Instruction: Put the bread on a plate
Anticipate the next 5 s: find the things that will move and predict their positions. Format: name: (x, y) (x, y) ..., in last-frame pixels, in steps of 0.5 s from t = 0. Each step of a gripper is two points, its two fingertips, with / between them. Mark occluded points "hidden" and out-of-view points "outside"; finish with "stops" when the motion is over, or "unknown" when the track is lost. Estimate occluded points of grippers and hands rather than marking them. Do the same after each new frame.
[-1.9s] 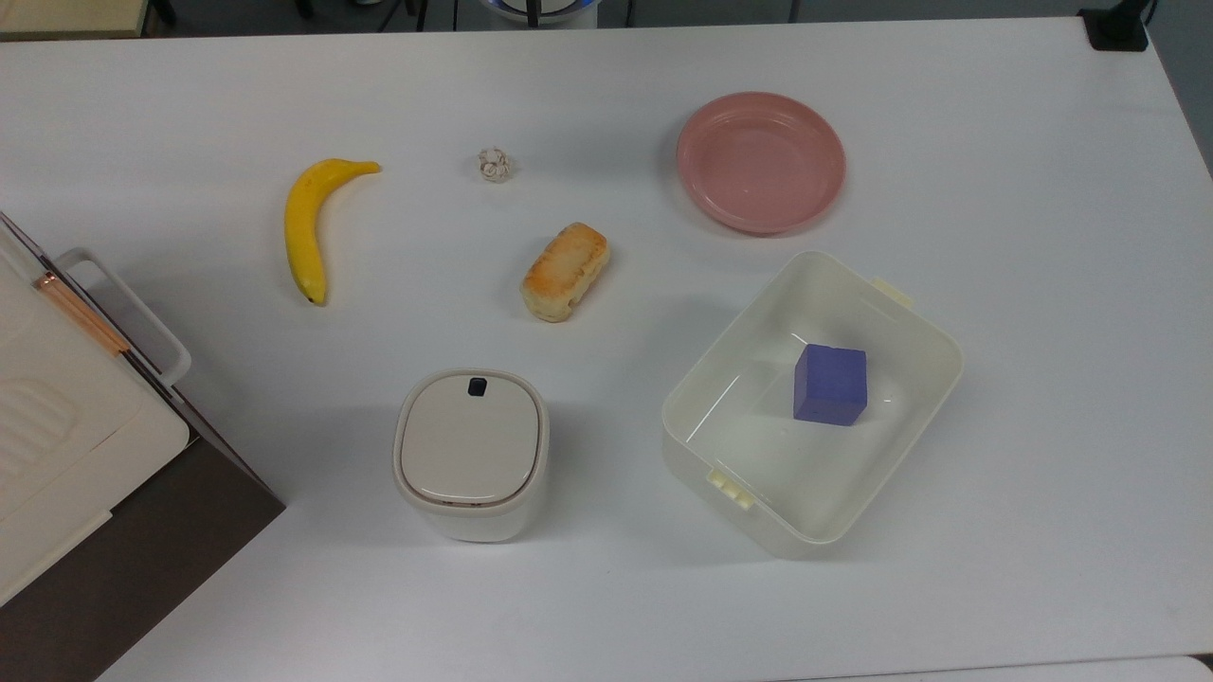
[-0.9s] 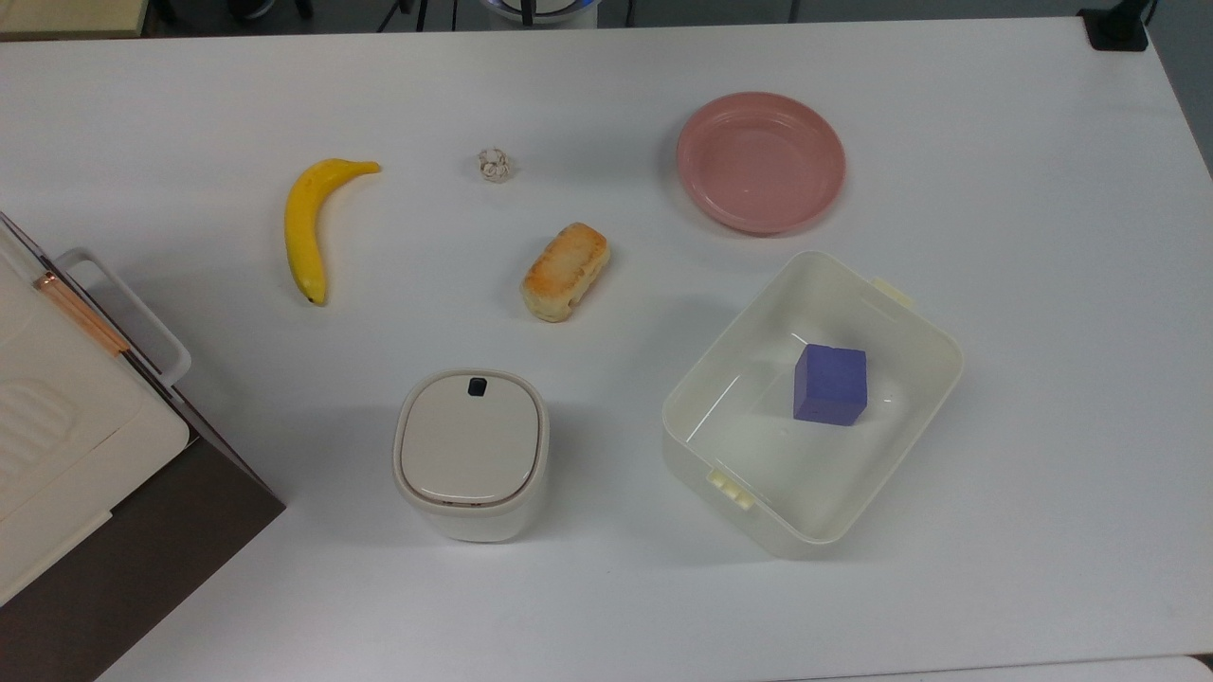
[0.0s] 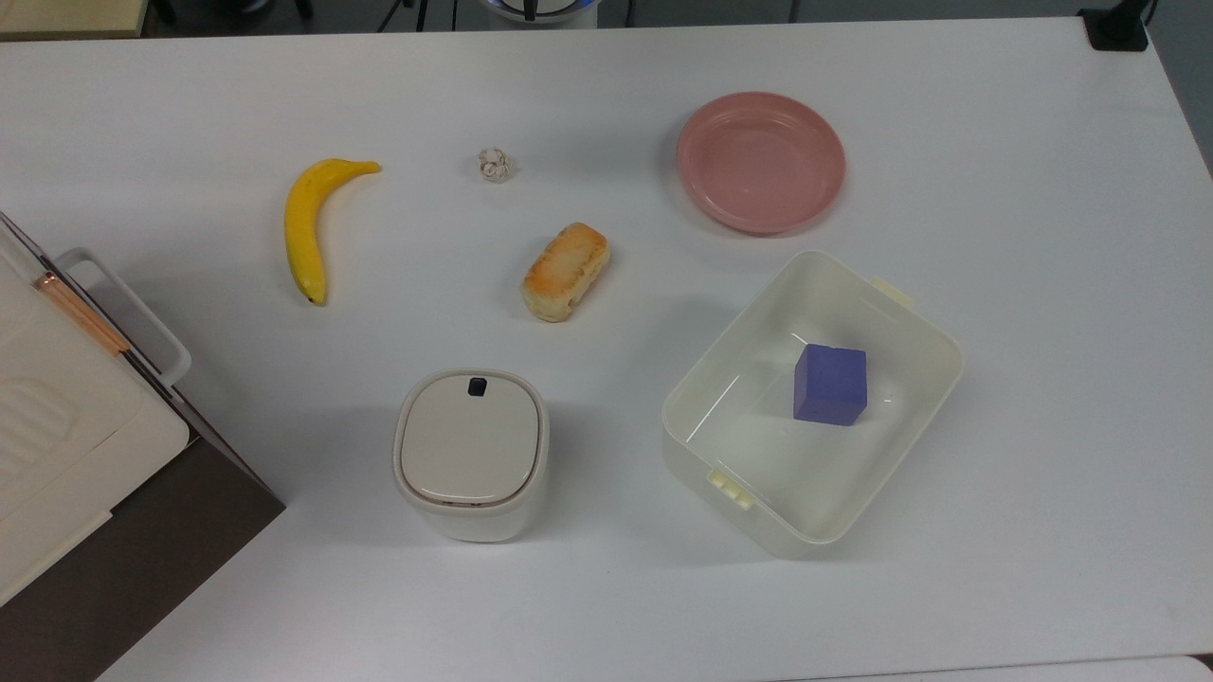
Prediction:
black two-finger gripper: (407, 6)/(529, 19) (407, 6)/(529, 19) (408, 6)/(529, 19) (416, 23)/(537, 35) (478, 108)/(591, 113) (519, 175)/(622, 177) (526, 222)/(622, 223) (520, 243)/(611, 243) (512, 254)/(598, 254) (517, 263)/(603, 263) (535, 262)/(590, 267)

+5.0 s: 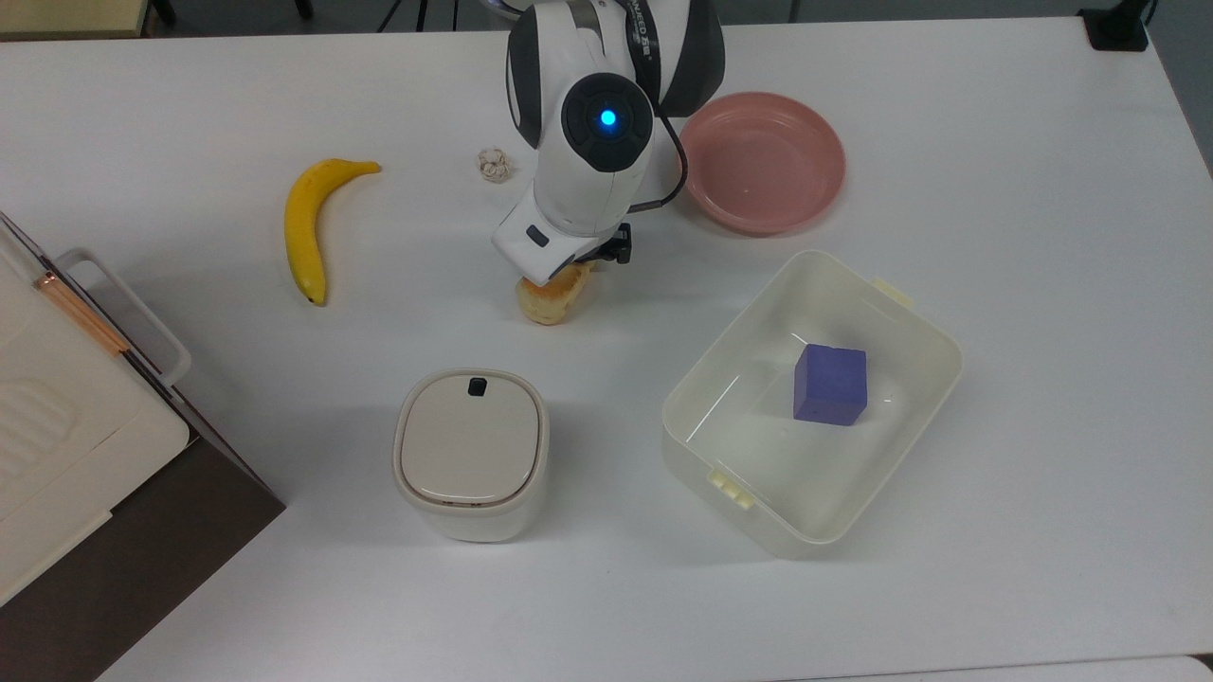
toasted bread loaf: (559, 275) (589, 259) (682, 206) (746, 175) (755, 148) (746, 136) (738, 142) (736, 157) stops
black two-finger gripper: (536, 261)/(589, 267) (568, 244)/(616, 250) (661, 188)/(711, 196) (726, 154)/(775, 163) (735, 128)/(782, 140) (728, 115)/(772, 129) (713, 111)/(772, 127) (697, 110)/(780, 129) (607, 105)/(702, 115) (474, 81)/(585, 92) (352, 36)/(471, 46)

